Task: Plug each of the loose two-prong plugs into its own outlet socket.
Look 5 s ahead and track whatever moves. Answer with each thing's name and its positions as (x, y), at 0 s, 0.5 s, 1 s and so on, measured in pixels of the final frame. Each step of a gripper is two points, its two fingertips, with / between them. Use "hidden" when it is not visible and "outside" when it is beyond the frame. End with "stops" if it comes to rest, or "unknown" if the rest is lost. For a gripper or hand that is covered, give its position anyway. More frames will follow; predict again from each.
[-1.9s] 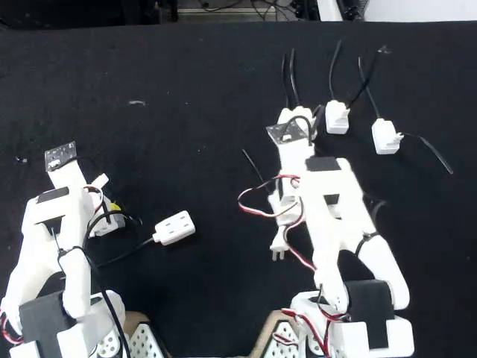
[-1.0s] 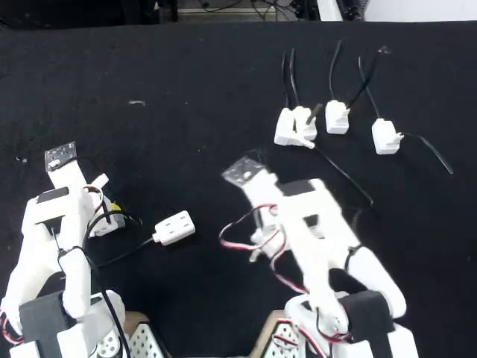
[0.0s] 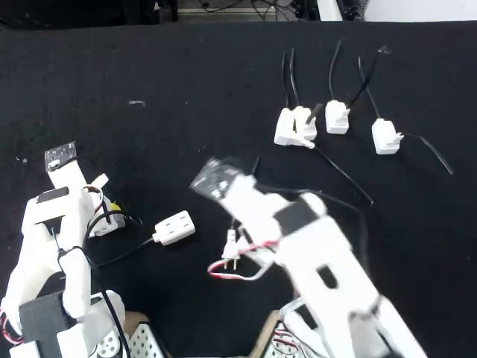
white two-prong plug with black cord: (231, 249) (231, 249) (235, 249) (254, 247) (273, 245) (288, 246) (284, 255) (273, 254) (266, 252) (244, 247) (244, 247)
right gripper: (241, 233)/(256, 220) (232, 236)/(244, 225) (229, 238)/(238, 230) (248, 236)/(257, 230) (268, 234)/(276, 230) (284, 234)/(293, 231) (287, 237)/(301, 231) (287, 243)/(307, 225) (271, 261)/(286, 235) (258, 261)/(269, 231) (268, 262)/(271, 227)

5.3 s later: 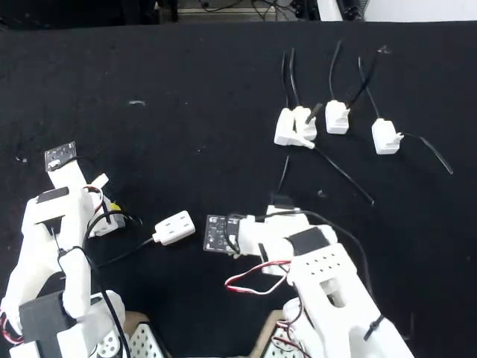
white two-prong plug with black cord: (244, 247) (244, 247) (244, 246) (241, 245) (260, 263) (262, 268) (252, 267) (241, 266) (235, 262) (232, 256) (229, 250)
right gripper: (268, 262)/(271, 227) (268, 258)/(266, 234) (260, 251)/(257, 238) (253, 249)/(250, 237) (270, 266)/(268, 256) (273, 272)/(271, 261) (261, 272)/(261, 261) (248, 272)/(250, 262) (241, 269)/(244, 259) (237, 263)/(241, 253) (233, 258)/(238, 248)

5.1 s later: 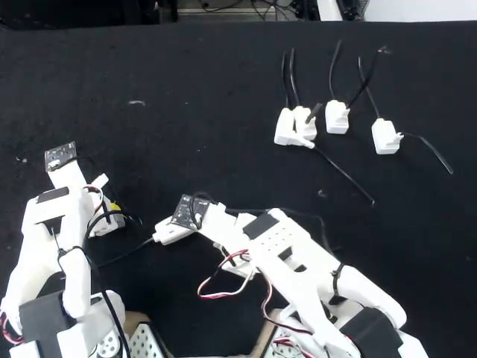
white two-prong plug with black cord: (229, 249) (218, 236) (205, 220) (193, 206) (191, 203) (190, 202) (188, 203) (188, 210) hidden (184, 214) (184, 213)
left gripper: (86, 229)/(95, 226) (86, 229)/(95, 226) (86, 229)/(95, 226) (87, 229)/(96, 226) (88, 215)/(97, 212) (89, 201)/(98, 198) (96, 210)/(105, 208) (116, 210)/(125, 210) (118, 214)/(127, 214) (125, 213)/(134, 214) (127, 213)/(136, 214)
right gripper: (233, 257)/(238, 247) (222, 244)/(227, 235) (208, 229)/(213, 220) (196, 216)/(202, 206) (194, 213)/(200, 204) (193, 213)/(200, 203) (191, 213)/(198, 204) (188, 220)/(195, 210) stops

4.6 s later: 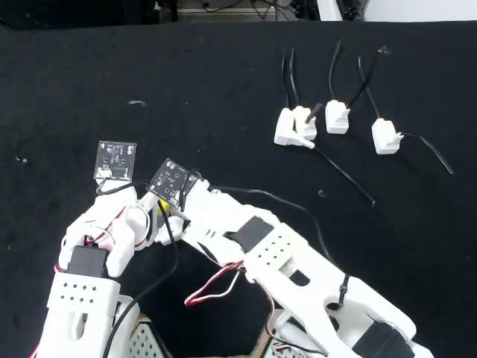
left gripper: (127, 213)/(136, 214) (127, 213)/(136, 214) (127, 214)/(136, 215) (127, 215)/(136, 215) (118, 214)/(127, 214) (103, 213)/(111, 212) stops
right gripper: (186, 223)/(193, 213) (186, 222)/(193, 213) (184, 220)/(191, 210) (183, 217)/(190, 208) (188, 215)/(196, 206) (198, 212)/(206, 204) (193, 215)/(200, 207) (182, 225)/(189, 216) (185, 227)/(192, 218) (192, 225)/(199, 217) (190, 213)/(197, 205)

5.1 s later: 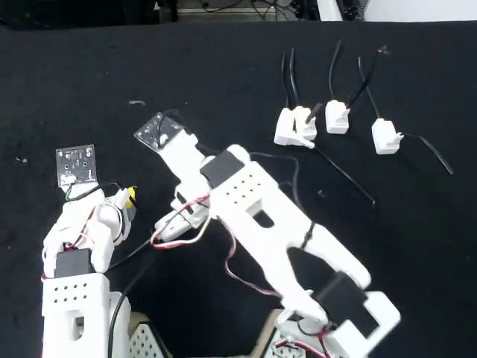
white two-prong plug with black cord: (186, 205) (187, 208) (183, 207) (183, 209) (182, 211) (178, 213) (175, 215) (172, 218) (170, 222) stops
white outlet socket with black cord: (174, 225) (174, 227) (174, 227) (174, 227) (173, 227) (173, 227) (171, 228) (168, 230) (165, 232) stops
left gripper: (99, 214)/(108, 213) (64, 222)/(72, 218) (70, 219)/(78, 215) (71, 218)/(79, 214) (72, 218)/(80, 214) (72, 218)/(80, 214) (72, 218)/(80, 214) (72, 218)/(80, 214) (72, 218)/(80, 214) (62, 220)/(70, 216) (21, 231)/(28, 225)
right gripper: (189, 210)/(196, 202) (188, 211)/(195, 203) (184, 210)/(192, 202) (184, 212)/(192, 204) (182, 214)/(190, 206) (178, 216)/(185, 207) (175, 218)/(182, 210) (172, 221)/(180, 213) (170, 225)/(177, 216) (167, 228)/(179, 215) (165, 237)/(174, 214)

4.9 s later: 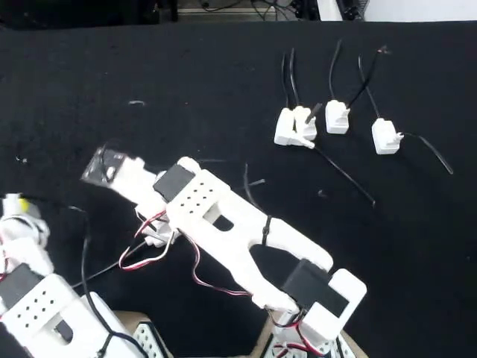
white two-prong plug with black cord: (169, 224) (169, 224) hidden hidden hidden (260, 140) (262, 133) hidden hidden hidden hidden
white outlet socket with black cord: (164, 232) (162, 233) (157, 234) (170, 219) (204, 182) (238, 145) (271, 114) (355, 94) (443, 86) hidden hidden
left gripper: (23, 230)/(30, 225) (14, 236)/(21, 230) (10, 241)/(16, 235) stops
right gripper: (164, 235)/(177, 214) (166, 245)/(162, 217) (162, 250)/(150, 223) (171, 231)/(165, 212) (200, 191)/(207, 177) (230, 152)/(249, 143) (257, 119)/(284, 111) (333, 98)/(367, 90) (417, 87)/(456, 87) outside outside

